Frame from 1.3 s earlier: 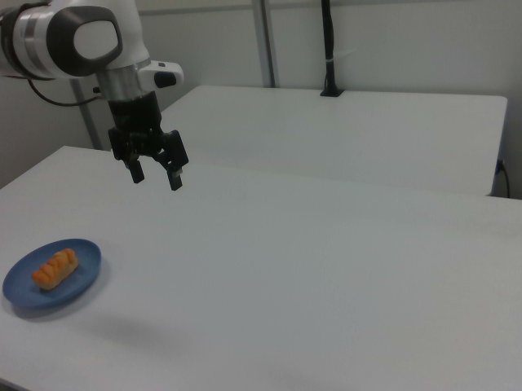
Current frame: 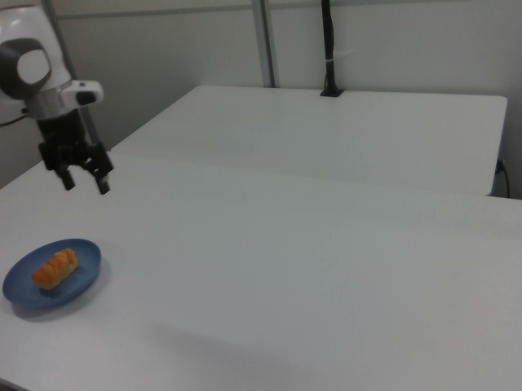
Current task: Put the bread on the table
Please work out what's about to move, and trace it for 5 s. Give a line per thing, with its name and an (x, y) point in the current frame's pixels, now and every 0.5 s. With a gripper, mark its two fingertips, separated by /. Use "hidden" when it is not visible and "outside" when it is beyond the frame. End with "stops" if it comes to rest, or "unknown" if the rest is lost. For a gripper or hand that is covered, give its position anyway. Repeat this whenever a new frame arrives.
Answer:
golden bread loaf: (55, 269) (55, 269) (55, 269) (55, 269) (55, 269) (54, 260) (65, 252) (117, 256) (162, 271) (194, 300) (224, 328)
black robot gripper: (70, 188)/(104, 192) (49, 221)/(80, 229) (34, 249)/(59, 260) (40, 259)/(59, 267) (46, 269)/(58, 274) (45, 261)/(55, 266) (54, 253)/(64, 257) (107, 256)/(118, 262) (151, 269)/(165, 275) (182, 296)/(201, 303) (210, 318)/(234, 326)

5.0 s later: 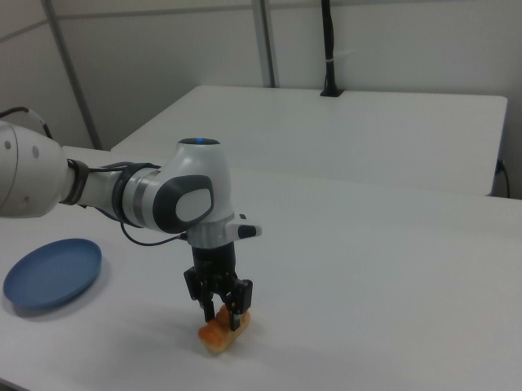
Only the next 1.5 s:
black robot gripper: (210, 321)/(234, 329) (202, 279)/(234, 286) (187, 234)/(225, 241) (144, 179)/(181, 183)

